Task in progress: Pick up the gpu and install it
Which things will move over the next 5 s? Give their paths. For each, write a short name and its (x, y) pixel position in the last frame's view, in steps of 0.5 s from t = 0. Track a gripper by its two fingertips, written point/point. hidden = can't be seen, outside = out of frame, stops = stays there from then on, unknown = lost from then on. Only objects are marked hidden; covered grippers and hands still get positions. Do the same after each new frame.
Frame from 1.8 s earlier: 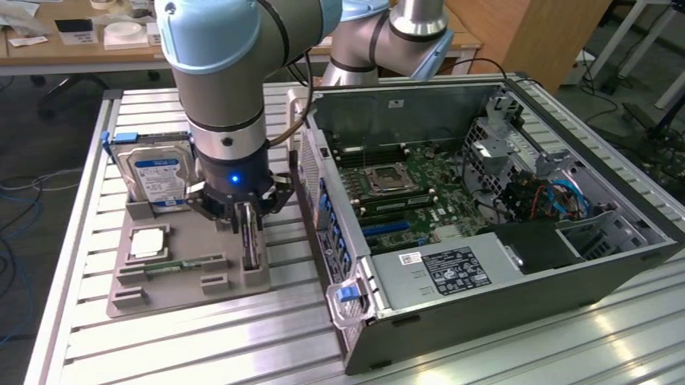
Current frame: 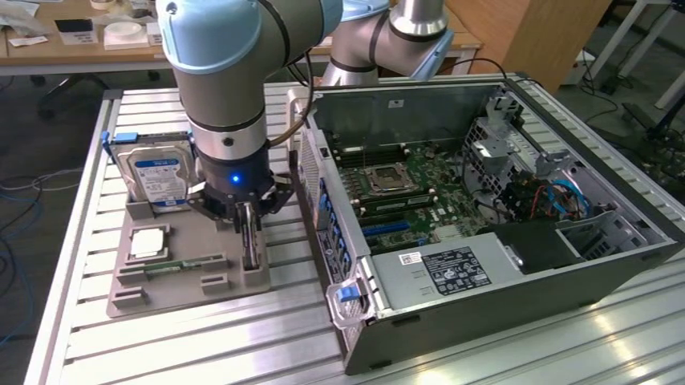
graphics card: (248, 229) (248, 229) (248, 229) (248, 229) (248, 228) (248, 225) (247, 219) (245, 209) (243, 200) (242, 192) (241, 182)
gripper: (259, 225)/(238, 227) (254, 226)/(243, 227) (254, 226)/(243, 227) (254, 226)/(243, 227) (254, 225)/(243, 227) (254, 220)/(242, 221) (253, 214)/(241, 215) (252, 204)/(240, 205) (250, 193)/(238, 194) (249, 185)/(237, 186) (248, 175)/(235, 176)

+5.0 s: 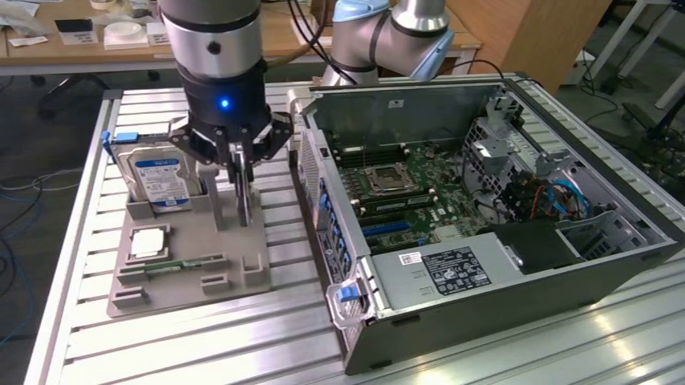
graphics card: (241, 182) (239, 170) (238, 162) (238, 157) (237, 152) (237, 146) (236, 139) (235, 132) stops
gripper: (248, 175)/(235, 176) (247, 167)/(234, 168) (246, 157)/(232, 158) (245, 150)/(231, 151) (245, 148)/(231, 149) (245, 146)/(231, 147) (244, 139)/(230, 140) (244, 132)/(229, 133) stops

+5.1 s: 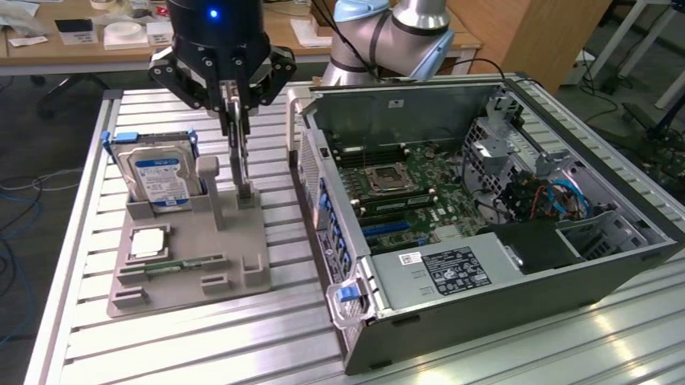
graphics card: (234, 127) (234, 126) (234, 124) (234, 121) (236, 121) (239, 121) (248, 119) (262, 119) (276, 117) (290, 116) (303, 115)
gripper: (244, 129)/(229, 130) (244, 129)/(229, 129) (244, 124)/(228, 125) (244, 124)/(228, 124) (244, 123)/(229, 124) (248, 123)/(233, 124) (257, 122)/(242, 123) (268, 121)/(253, 122) (280, 120)/(266, 120) (293, 118)/(279, 118) (306, 116)/(292, 116)

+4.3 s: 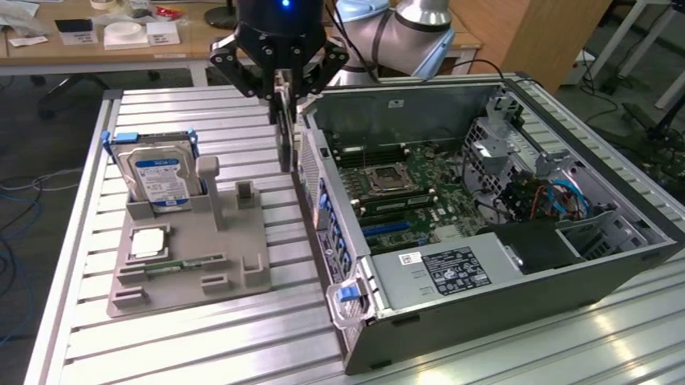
graphics card: (285, 117) (298, 115) (311, 114) (326, 113) (341, 111) (347, 111) (353, 110) (359, 110) (364, 109) (369, 109) (375, 108)
gripper: (288, 118)/(274, 119) (301, 117)/(287, 117) (315, 115)/(301, 115) (328, 113)/(315, 114) (342, 111)/(329, 112) (352, 110)/(339, 111) (353, 110)/(340, 111) (357, 110)/(344, 111) (363, 110)/(350, 110) (369, 110)/(357, 110) (370, 110)/(357, 110)

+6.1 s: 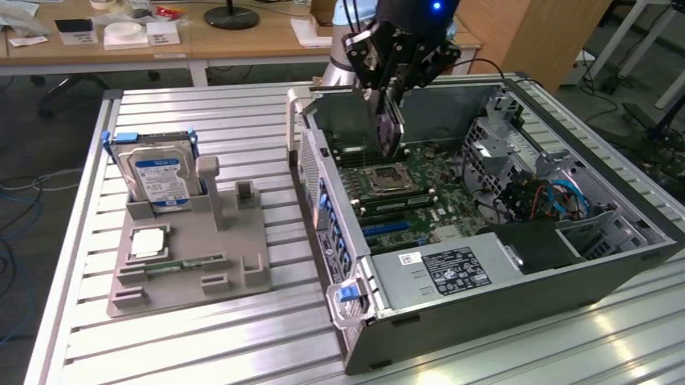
graphics card: (387, 107) (405, 105) (420, 103) (435, 102) (447, 101) (459, 99) (469, 98) (479, 97) (484, 97) (488, 97) (492, 96)
gripper: (390, 108)/(378, 108) (406, 107)/(394, 107) (421, 106)/(409, 106) (436, 104)/(425, 105) (450, 103)/(440, 103) (463, 102)/(452, 102) (474, 101)/(464, 101) (484, 100)/(474, 101) (487, 100)/(477, 100) (490, 100)/(479, 100) (499, 99)/(489, 99)

